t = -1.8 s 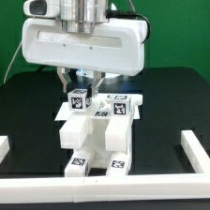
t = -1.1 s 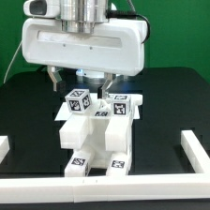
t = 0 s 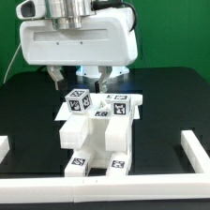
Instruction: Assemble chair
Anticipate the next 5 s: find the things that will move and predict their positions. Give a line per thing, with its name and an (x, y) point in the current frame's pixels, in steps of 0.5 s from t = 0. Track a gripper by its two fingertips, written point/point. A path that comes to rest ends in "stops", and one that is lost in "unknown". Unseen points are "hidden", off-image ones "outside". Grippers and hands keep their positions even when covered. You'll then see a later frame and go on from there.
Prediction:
white chair assembly: (100, 132) (100, 132) (97, 132) (96, 132) stops
gripper: (65, 91)/(97, 92) (64, 97)/(95, 101) (72, 98)/(86, 100) (73, 98)/(86, 100) (76, 97)/(83, 101) (78, 97)/(83, 102) (65, 88)/(90, 92) (57, 88)/(91, 88) (61, 95)/(98, 92) (55, 96)/(92, 93) (65, 95)/(81, 94)

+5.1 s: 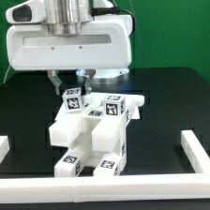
white cube nut with markers: (73, 100) (74, 100) (74, 101) (73, 102) (73, 102) (73, 102) (73, 102) (70, 103) (70, 103) (71, 104) (72, 106)
gripper: (65, 95)/(81, 95) (67, 94)/(80, 96) (72, 95)/(79, 98) (77, 95)/(77, 100) (66, 92)/(87, 99) (58, 92)/(91, 94) (53, 98)/(88, 96) (63, 97)/(79, 97) (65, 96)/(78, 98) (71, 98)/(77, 102) (77, 98)/(76, 103)

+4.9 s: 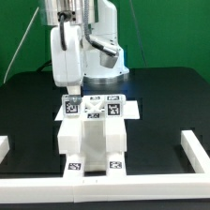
gripper: (77, 98)/(76, 103) (72, 97)/(83, 105) (61, 98)/(91, 103) (54, 101)/(91, 103) (66, 101)/(80, 103) (69, 101)/(76, 105) (74, 101)/(73, 105) (66, 99)/(84, 106) (55, 100)/(87, 103) (57, 106)/(96, 104) (69, 105)/(85, 105)

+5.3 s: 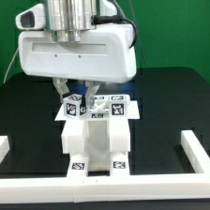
white cube nut with markers: (75, 107) (76, 107) (78, 107) (79, 107) (79, 107) (78, 106) (80, 106) (85, 107) (91, 107) (96, 107) (98, 107)
white chair assembly: (97, 134) (99, 134) (100, 134) (101, 134) (101, 134) (100, 134) (103, 133) (107, 133) (112, 133) (118, 133) (120, 133)
gripper: (70, 104)/(84, 106) (75, 104)/(79, 108) (81, 104)/(78, 108) (73, 103)/(91, 109) (64, 104)/(93, 107) (69, 106)/(85, 108) (74, 105)/(81, 109) (83, 105)/(81, 111) (93, 105)/(84, 111) (103, 105)/(92, 111) (106, 99)/(109, 112)

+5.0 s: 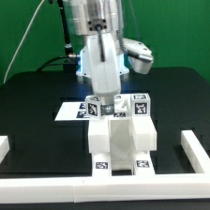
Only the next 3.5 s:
gripper: (106, 99)/(109, 112) (95, 100)/(117, 109) (88, 104)/(111, 110) (96, 104)/(103, 109) (98, 104)/(96, 110) (101, 104)/(97, 110) (104, 100)/(95, 113) (105, 69)/(97, 77)

